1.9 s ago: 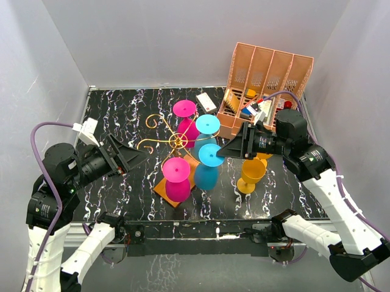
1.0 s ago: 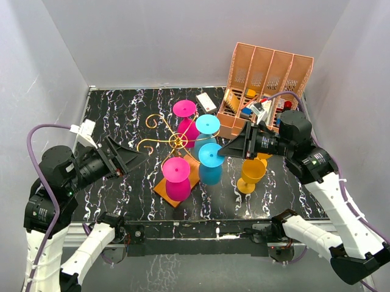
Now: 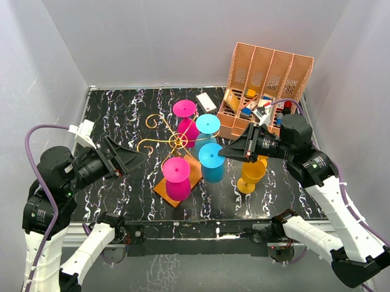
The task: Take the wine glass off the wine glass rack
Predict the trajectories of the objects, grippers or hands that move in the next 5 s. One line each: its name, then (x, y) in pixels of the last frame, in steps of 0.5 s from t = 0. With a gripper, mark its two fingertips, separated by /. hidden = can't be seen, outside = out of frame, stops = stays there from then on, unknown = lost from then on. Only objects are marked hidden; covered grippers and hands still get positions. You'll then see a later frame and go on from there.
blue plastic wine glass: (212, 162) (210, 165) (208, 165) (205, 164) (202, 159) (202, 154) (211, 153) (227, 150) (242, 140) (242, 134) (240, 134)
robot's left gripper: (136, 160)/(148, 154) (135, 160)/(147, 155) (134, 160)/(146, 154) (134, 157)/(146, 151) (126, 145)/(142, 142) (129, 142)/(144, 139) (133, 135)/(147, 131) (152, 121)/(160, 114) (159, 109)/(160, 101) (201, 121)/(206, 115) (229, 137)/(235, 135)
robot's right gripper: (219, 152)/(220, 153) (217, 153)/(218, 154) (216, 154)/(216, 155) (213, 151)/(214, 152) (210, 143)/(210, 144) (210, 138)/(210, 140) (218, 139)/(218, 140) (235, 141)/(235, 142) (251, 135)/(252, 136) (249, 132)/(249, 132) (249, 133)/(250, 133)

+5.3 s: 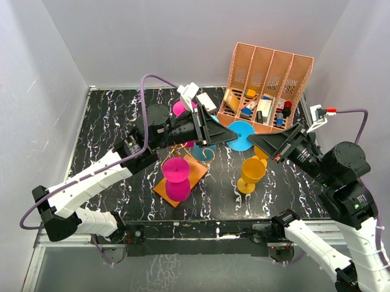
blue plastic wine glass: (240, 136) (240, 142) (233, 144) (226, 146) (223, 149) (228, 154) (237, 155) (263, 141) (279, 132) (260, 141) (245, 146)
robot's left gripper: (234, 135)/(237, 135) (237, 137)/(237, 137) (229, 140)/(229, 139) (216, 141)/(216, 141) (203, 145)/(203, 145) (196, 146)/(196, 146) (197, 150)/(194, 150) (195, 147)/(179, 156) (190, 142)/(185, 153) (173, 141)/(172, 153) (133, 143)/(137, 151)
robot's right gripper: (248, 135)/(249, 135) (249, 138)/(250, 138) (255, 139)/(262, 140) (269, 147)/(277, 149) (248, 153)/(251, 153) (253, 165)/(247, 156) (256, 170)/(255, 168) (276, 151)/(275, 149) (282, 139)/(283, 140) (258, 146)/(260, 146) (242, 146)/(243, 146)

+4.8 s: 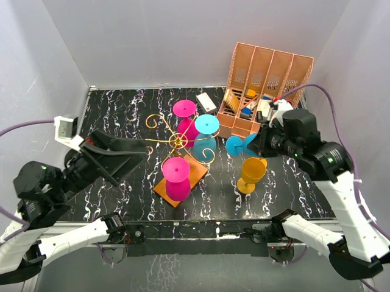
blue plastic wine glass: (247, 145) (243, 148) stops
robot's left gripper: (148, 141)/(149, 151) (128, 151)/(135, 154) (122, 155)/(130, 158) (123, 155)/(130, 158) (124, 156)/(131, 157) (126, 156)/(133, 157) (127, 156)/(134, 157) (129, 155)/(136, 156) (131, 155)/(138, 157) (136, 154)/(144, 156) (137, 154)/(145, 156)
robot's right gripper: (248, 146)/(249, 146) (238, 146)/(240, 146) (236, 147)/(238, 146) (236, 147)/(237, 147) (234, 147)/(238, 146) (227, 137)/(245, 134) (229, 130)/(247, 130) (206, 120)/(218, 122) (206, 119)/(214, 120) (208, 118)/(212, 118) (209, 116)/(210, 116)

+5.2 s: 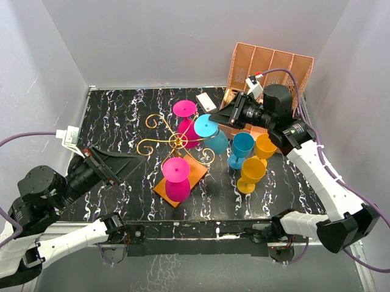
light blue plastic wine glass: (211, 134) (211, 134) (211, 139) (205, 141) (206, 130) (215, 121) (234, 111) (241, 101) (223, 108) (214, 117) (211, 123)
robot's left gripper: (137, 154)/(145, 156) (137, 153)/(145, 155) (139, 153)/(146, 154) (139, 153)/(146, 154) (140, 153)/(147, 154) (143, 151)/(151, 152) (148, 149)/(156, 150) (168, 143)/(179, 143) (190, 135)/(195, 136) (195, 136)/(194, 140) (197, 139)/(190, 146)
robot's right gripper: (210, 117)/(211, 118) (216, 114)/(216, 116) (215, 119)/(216, 120) (207, 121)/(208, 122) (206, 109)/(206, 110) (216, 99)/(216, 100) (240, 88)/(241, 90) (256, 85)/(257, 87) (248, 86)/(247, 87) (245, 94)/(243, 95) (245, 101)/(243, 102)

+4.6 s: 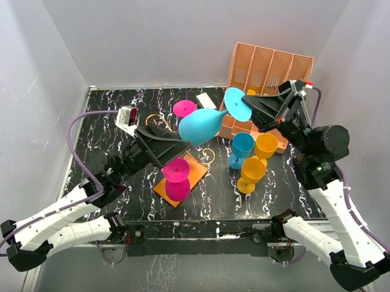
light blue plastic wine glass: (212, 119) (211, 125) (208, 128) (197, 130) (179, 117) (166, 90) (148, 76) (109, 119) (106, 141) (108, 147) (109, 150)
robot's left gripper: (195, 137)/(191, 141) (202, 140)/(195, 146) (202, 142)/(202, 142) (198, 142)/(198, 143) (177, 128)/(177, 128) (182, 101)/(183, 102) (150, 83)/(151, 83) (113, 120)/(113, 120) (114, 141)/(114, 140) (115, 147)/(115, 147) (115, 151)/(117, 150)
robot's right gripper: (243, 96)/(242, 97) (246, 102)/(244, 103) (247, 103)/(241, 107) (262, 103)/(257, 113) (284, 123)/(293, 134) (289, 129)/(300, 140) (293, 130)/(303, 141) (294, 131)/(304, 142) (284, 134)/(296, 144) (279, 135)/(291, 145) (277, 135)/(289, 145)

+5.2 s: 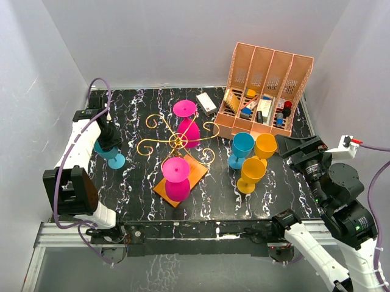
robot's left gripper: (113, 152)/(118, 150) (102, 128)/(117, 121) (112, 123)/(130, 115) (112, 124)/(134, 124) (96, 131)/(122, 134) (97, 133)/(121, 134) (105, 135)/(127, 135) (106, 135)/(127, 135) stops
robot's right gripper: (277, 135)/(288, 145) (272, 134)/(284, 145) (258, 128)/(272, 136) (220, 131)/(230, 136) (210, 131)/(216, 136) (183, 162)/(193, 163) (183, 172)/(194, 174) (181, 169)/(188, 172) (180, 169)/(184, 170) (182, 168)/(183, 168) (180, 164)/(181, 165)

